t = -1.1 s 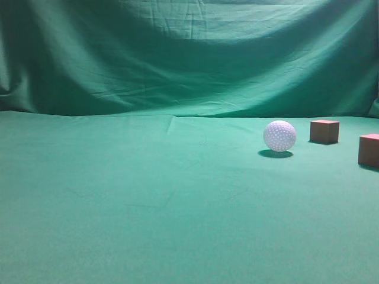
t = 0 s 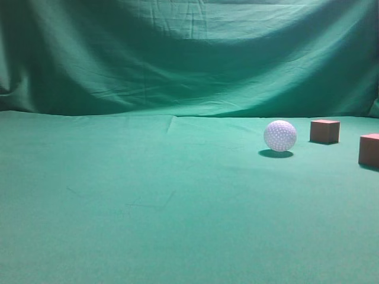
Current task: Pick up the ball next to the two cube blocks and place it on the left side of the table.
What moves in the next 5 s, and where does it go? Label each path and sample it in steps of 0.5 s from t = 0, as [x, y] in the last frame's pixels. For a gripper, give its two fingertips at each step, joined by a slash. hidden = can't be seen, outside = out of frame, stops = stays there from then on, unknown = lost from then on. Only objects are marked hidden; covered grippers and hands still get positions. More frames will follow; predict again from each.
white dimpled ball: [280, 136] [280, 136] [280, 136] [280, 136] [280, 136] [270, 119] [253, 90] [186, 99] [108, 115] [52, 128] [47, 133]
robot's right gripper: outside outside outside [278, 56]/[291, 59] [262, 117]/[292, 118] [262, 139]/[288, 138] [249, 109]/[265, 110] [111, 63]/[130, 68] [51, 119]/[72, 120] [38, 136]/[60, 137] [27, 132]/[65, 134]

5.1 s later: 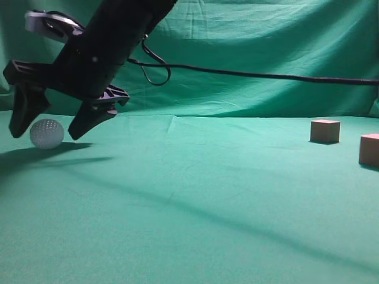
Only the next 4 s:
white dimpled ball: [47, 134] [43, 137] [39, 141] [41, 143] [49, 143] stops
robot's right gripper: [25, 129]/[64, 131] [58, 44]/[86, 53] outside outside outside stops

